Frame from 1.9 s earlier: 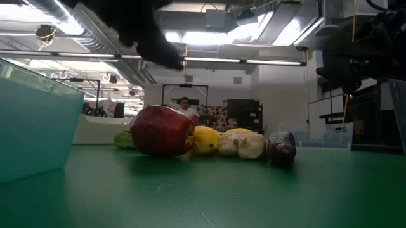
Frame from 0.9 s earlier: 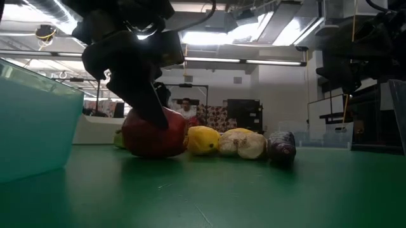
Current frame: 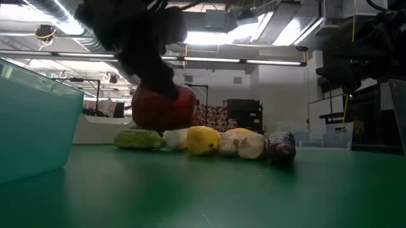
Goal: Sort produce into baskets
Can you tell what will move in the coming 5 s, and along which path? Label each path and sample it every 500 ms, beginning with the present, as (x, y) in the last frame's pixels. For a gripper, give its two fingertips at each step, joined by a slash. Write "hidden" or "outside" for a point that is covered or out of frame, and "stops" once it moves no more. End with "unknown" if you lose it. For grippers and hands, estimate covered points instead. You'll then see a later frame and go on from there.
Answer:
robot's left gripper: (182, 106)/(175, 94) (142, 44)/outside outside outside outside outside (145, 87)/(168, 54) (152, 104)/(178, 99) (134, 118)/(160, 118) (133, 131)/(160, 129) (138, 135)/(159, 133)
robot's right gripper: (332, 66)/(319, 82) (331, 72)/(318, 88) stops

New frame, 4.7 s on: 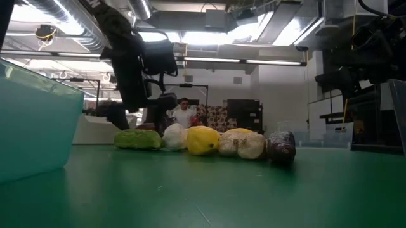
dark maroon fruit: (148, 134) (150, 134) (151, 134) (153, 134) (153, 134) (153, 133) (153, 133) (157, 115) (164, 86) (74, 34) (21, 15)
robot's left gripper: (133, 138)/(159, 135) (141, 135)/(156, 134) (168, 114)/(174, 113) (176, 107)/(188, 105) (160, 116)/(173, 116) (150, 132)/(161, 134) (148, 143)/(158, 146) (151, 139)/(160, 141) (156, 100)/(164, 98) (83, 52)/(90, 31) outside

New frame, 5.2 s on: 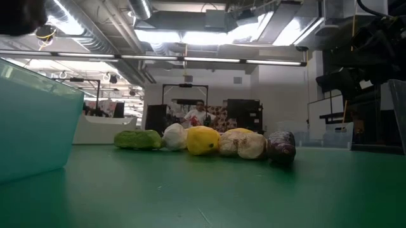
light green gourd: (138, 139) (138, 139) (138, 139) (138, 139) (138, 139) (138, 139) (139, 139) (138, 126) (136, 103) (134, 80) (184, 55)
robot's left gripper: outside outside (100, 75)/(92, 74) (161, 85)/(156, 85) (160, 119)/(151, 120) (138, 144)/(125, 147) (133, 146)/(129, 147) (153, 128)/(152, 126) (126, 88)/(134, 88) (135, 87)/(144, 84) (196, 32)/(201, 21)
robot's right gripper: (333, 75)/(319, 91) (333, 75)/(319, 91) (333, 76)/(319, 91) (333, 76)/(319, 91) (329, 76)/(318, 91) (328, 76)/(317, 91) (328, 74)/(317, 89) (328, 73)/(317, 89) (328, 73)/(317, 89) (327, 72)/(316, 89) (319, 46)/(312, 63)

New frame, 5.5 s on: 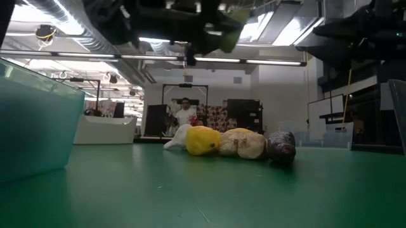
light green gourd: (233, 30) (248, 20) (249, 20) (250, 22) (250, 29) (250, 31) (251, 32) (251, 33) (251, 34) (319, 32) hidden
robot's left gripper: (236, 38)/(242, 26) (250, 27)/(257, 14) (252, 27)/(259, 14) (253, 30)/(260, 17) (253, 38)/(261, 29) (255, 41)/(262, 32) (255, 41)/(262, 31) (255, 42)/(262, 32) (256, 55)/(264, 40) (252, 71)/(260, 55) (251, 72)/(260, 55)
robot's right gripper: (314, 37)/(308, 55) (286, 13)/(283, 30) outside/(252, 16) (249, 7)/(249, 19) (250, 1)/(247, 16) (242, 13)/(241, 26) (243, 17)/(240, 30) (243, 22)/(241, 29) (244, 21)/(242, 28) (305, 21)/(298, 34) outside

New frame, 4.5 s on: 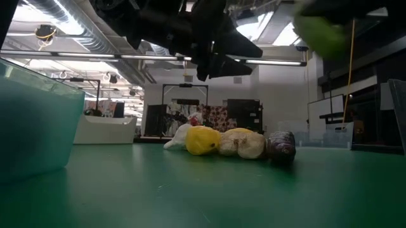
dark green cucumber: hidden hidden hidden hidden hidden hidden hidden hidden hidden (227, 129) (237, 73)
robot's left gripper: (252, 71)/(260, 55) (251, 72)/(260, 55) (251, 72)/(260, 56) (251, 72)/(260, 56) (251, 72)/(260, 56) (242, 77)/(252, 66) (215, 94)/(221, 89) (211, 130)/(215, 128) (206, 143)/(209, 142) (213, 138)/(216, 137) (227, 82)/(231, 77)
robot's right gripper: (305, 21)/(298, 34) outside outside outside outside outside outside outside outside outside (388, 4)/(373, 31)

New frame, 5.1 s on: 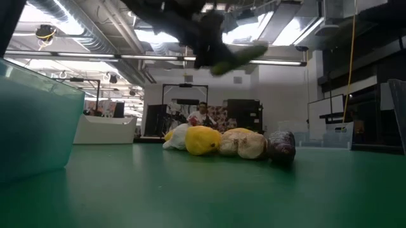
dark green cucumber: (239, 60) (247, 5) hidden hidden hidden hidden (314, 7) (388, 28) hidden hidden hidden
robot's left gripper: (233, 66)/(237, 59) (262, 2)/outside outside outside outside outside (273, 15)/(273, 5) (249, 57)/(251, 52) (249, 58)/(251, 53) (251, 54)/(252, 51) (240, 80)/(244, 79)
robot's right gripper: (370, 0)/(361, 24) outside/(321, 9) outside outside outside outside outside outside outside outside outside

